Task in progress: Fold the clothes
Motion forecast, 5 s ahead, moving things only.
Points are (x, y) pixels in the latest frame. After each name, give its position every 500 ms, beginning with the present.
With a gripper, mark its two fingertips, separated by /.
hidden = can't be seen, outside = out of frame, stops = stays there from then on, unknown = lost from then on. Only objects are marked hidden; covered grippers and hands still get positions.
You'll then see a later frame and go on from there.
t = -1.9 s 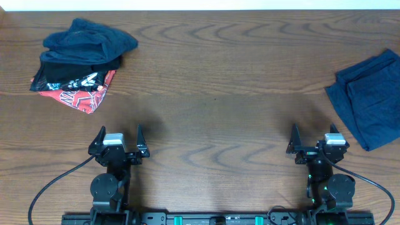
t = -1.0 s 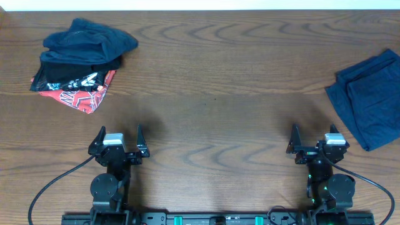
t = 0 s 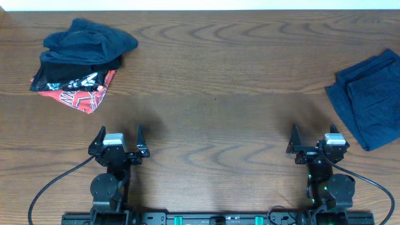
navy blue shorts: (374, 99) (374, 99) (374, 99) (374, 99) (374, 99) (374, 99) (366, 91) (318, 56) (229, 48) (255, 64) (282, 80)
robot's left gripper: (106, 127)/(139, 126) (106, 128)/(139, 125) (103, 126)/(136, 122) (108, 118)/(141, 115) stops
robot's right gripper: (296, 124)/(331, 125) (295, 124)/(329, 126) (302, 115)/(337, 118) (294, 96)/(328, 95) (345, 87)/(364, 91) (348, 94)/(366, 99) (358, 94)/(358, 94) (302, 16)/(302, 16) (302, 7)/(302, 7) outside (356, 9)/(356, 9)

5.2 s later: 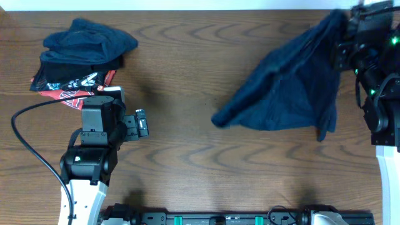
navy blue shorts: (292, 86) (282, 97) (267, 94) (269, 92) (269, 92) (269, 92) (269, 92) (268, 93) (262, 102) (258, 108) (258, 108)
robot's left gripper: (109, 116)/(142, 113) (109, 116)/(142, 113) (109, 115)/(142, 113) (136, 118)/(165, 119) (173, 132)/(198, 136) (211, 146)/(234, 151) (214, 140)/(232, 143) (211, 145)/(230, 145) (220, 143)/(221, 143) (193, 147)/(194, 147) (193, 148)/(194, 148)
robot's right gripper: (340, 27)/(340, 27) (304, 20)/(307, 18) (282, 13)/(310, 9) (326, 69)/(366, 72) (339, 89)/(378, 99) (337, 91)/(374, 101) (337, 91)/(374, 101) (337, 91)/(374, 101) (337, 91)/(374, 101) (314, 86)/(347, 89) (295, 81)/(322, 82)

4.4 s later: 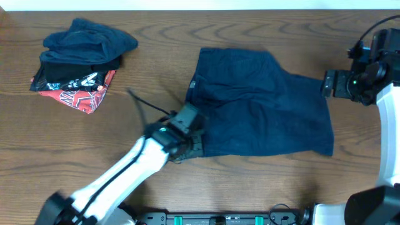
robot's right gripper: (322, 87)/(356, 93) (296, 80)/(325, 81) (297, 81)/(320, 82) (311, 83)/(315, 83) (320, 72)/(320, 72) (314, 82)/(325, 84) (312, 86)/(320, 87) (329, 50)/(330, 50) (325, 42)/(355, 52) (314, 72)/(314, 72) (304, 68)/(304, 68)

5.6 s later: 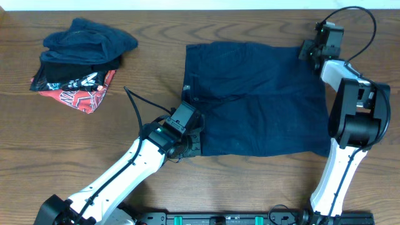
robot's left gripper: (194, 147)/(195, 147) (194, 147)/(195, 147) (194, 147)/(195, 147) (195, 145)/(196, 145) (193, 142)/(194, 142) (197, 132)/(198, 132) (196, 130)/(197, 130) (195, 125)/(196, 125) stops
robot's right gripper: (307, 45)/(315, 47) (311, 51)/(326, 55) (308, 50)/(308, 50) (323, 10)/(323, 10) (310, 41)/(337, 49) (332, 75)/(362, 90) (322, 108)/(349, 130) (304, 157)/(319, 183) (310, 161)/(321, 188) (321, 159)/(330, 184) (326, 166)/(329, 174)

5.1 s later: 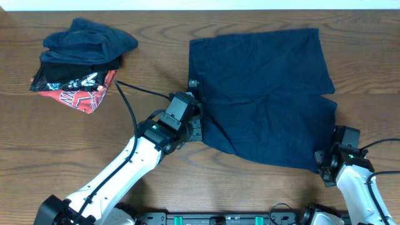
navy blue shorts: (263, 99) (259, 102) (253, 100) (248, 94) (245, 89) (242, 86) (241, 86) (240, 86) (241, 88) (250, 94) (262, 97)
robot's left gripper: (197, 126)/(197, 126) (193, 136)/(194, 136) (179, 135)/(180, 135) (176, 106)/(177, 106) (162, 80)/(163, 80) (142, 67)/(166, 54) (151, 93)/(175, 82) (171, 107)/(196, 101) (174, 108)/(199, 103) (173, 108)/(199, 104) (177, 102)/(202, 100)
robot's right gripper: (328, 168)/(328, 168) (334, 163)/(334, 163) (354, 133)/(354, 133) (344, 73)/(344, 73) (311, 42)/(311, 42) (277, 31)/(300, 38) (301, 67)/(327, 79) (294, 103)/(316, 112) (301, 93)/(305, 95) (324, 121)/(324, 121) (329, 97)/(355, 113)

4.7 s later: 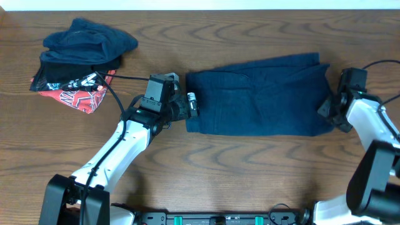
navy blue shorts: (261, 97) (262, 97) (262, 97) (259, 99) (242, 106) (235, 110) (237, 109) (246, 107) (252, 104) (250, 105) (249, 106)
robot's left gripper: (174, 106)/(200, 102) (180, 105)/(205, 104) (198, 108)/(204, 108) (201, 106)/(202, 106) (199, 97)/(200, 97) (198, 99)/(199, 99) (198, 98)/(199, 98) (215, 96)/(215, 96) (245, 93)/(246, 94) (257, 99)/(259, 100) (258, 98)/(259, 98)
robot's right gripper: (326, 111)/(345, 123) (326, 87)/(352, 101) (300, 88)/(320, 94) (273, 101)/(273, 101) (229, 123)/(229, 123) (219, 121)/(220, 121) (279, 101)/(279, 101) (278, 116)/(278, 116) (273, 116)/(273, 116) (271, 116)/(271, 116) (290, 100)/(290, 100)

